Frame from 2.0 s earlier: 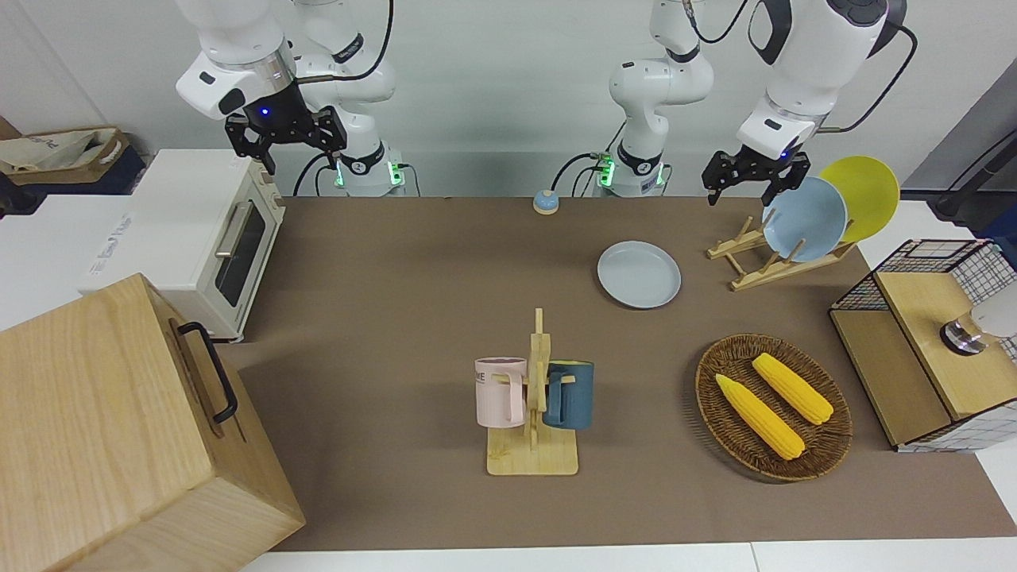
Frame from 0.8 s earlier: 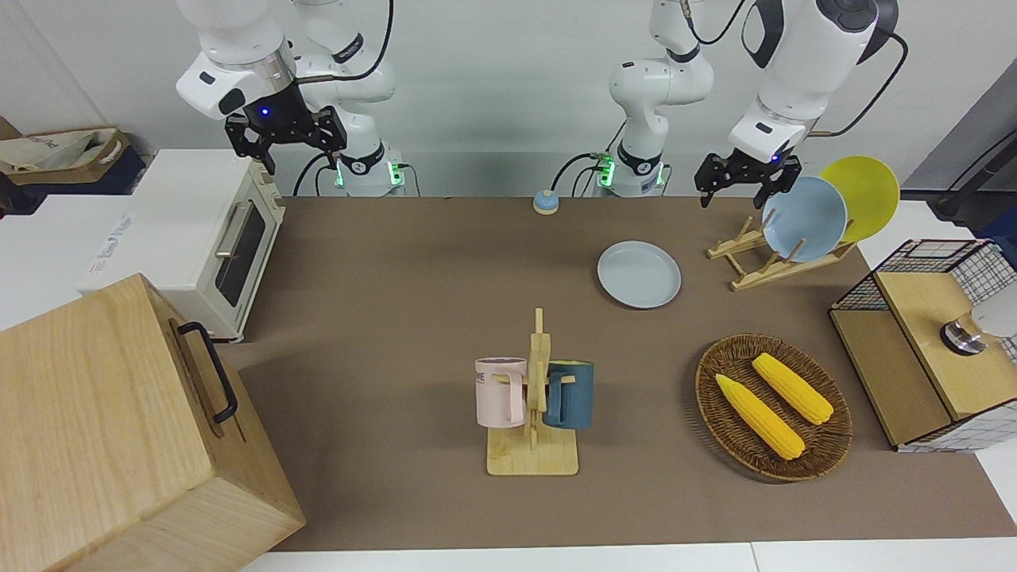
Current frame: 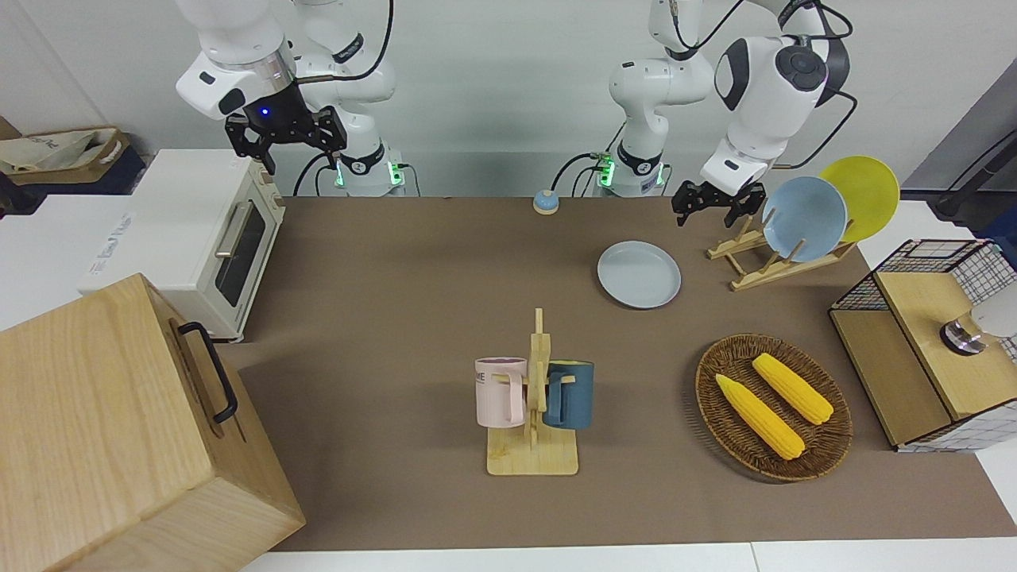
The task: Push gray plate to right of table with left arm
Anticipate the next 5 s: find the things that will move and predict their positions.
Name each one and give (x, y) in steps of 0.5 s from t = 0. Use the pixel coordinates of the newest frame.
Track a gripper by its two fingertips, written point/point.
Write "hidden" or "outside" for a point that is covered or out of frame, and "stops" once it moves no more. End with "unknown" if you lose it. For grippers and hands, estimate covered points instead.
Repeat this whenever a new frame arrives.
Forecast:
gray plate: (639, 275) (639, 275) (639, 275) (639, 275) (639, 275) (637, 274) (626, 273) (603, 272) (580, 271) (551, 272) (520, 275)
robot's left gripper: (681, 221)/(725, 221) (672, 231)/(714, 231) (664, 245)/(703, 245) (654, 259)/(691, 258) (648, 264)/(684, 264) (662, 268)/(670, 268) (665, 269)/(667, 269) (651, 269)/(652, 269) (616, 267)/(617, 267) (589, 267)/(589, 267) (557, 271)/(558, 271)

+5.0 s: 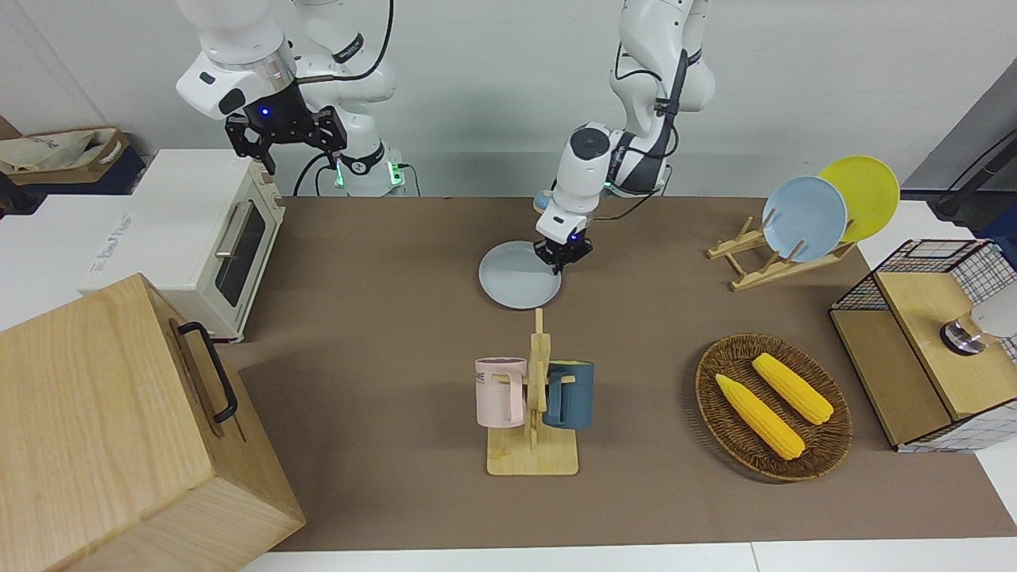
gray plate: (520, 275) (493, 276) (467, 276) (447, 273) (429, 272) stops
robot's left gripper: (557, 271)/(558, 271) (535, 272)/(536, 272) (505, 271)/(505, 271) (480, 268)/(481, 268) (464, 267)/(465, 267) (458, 268)/(464, 268) (443, 268)/(478, 267) (446, 270)/(483, 267) (472, 272)/(510, 268) (503, 268)/(543, 263) (566, 242)/(608, 240)

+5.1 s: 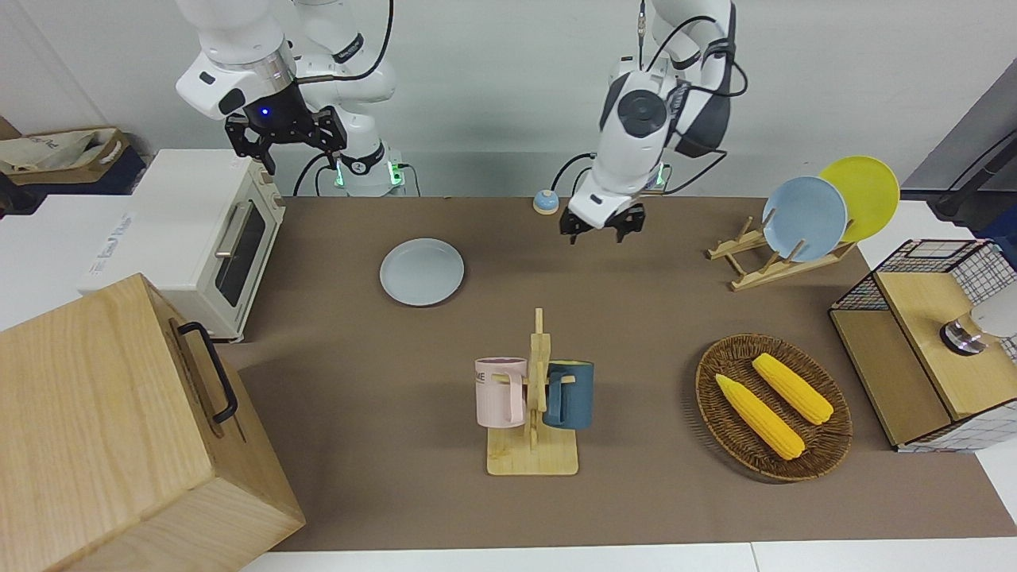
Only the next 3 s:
robot's left gripper: (576, 239)/(618, 237) (642, 221)/(686, 222) (701, 200)/(746, 203) (728, 197)/(775, 198) (734, 204)/(783, 205) (727, 204)/(777, 206) (726, 204)/(775, 206)

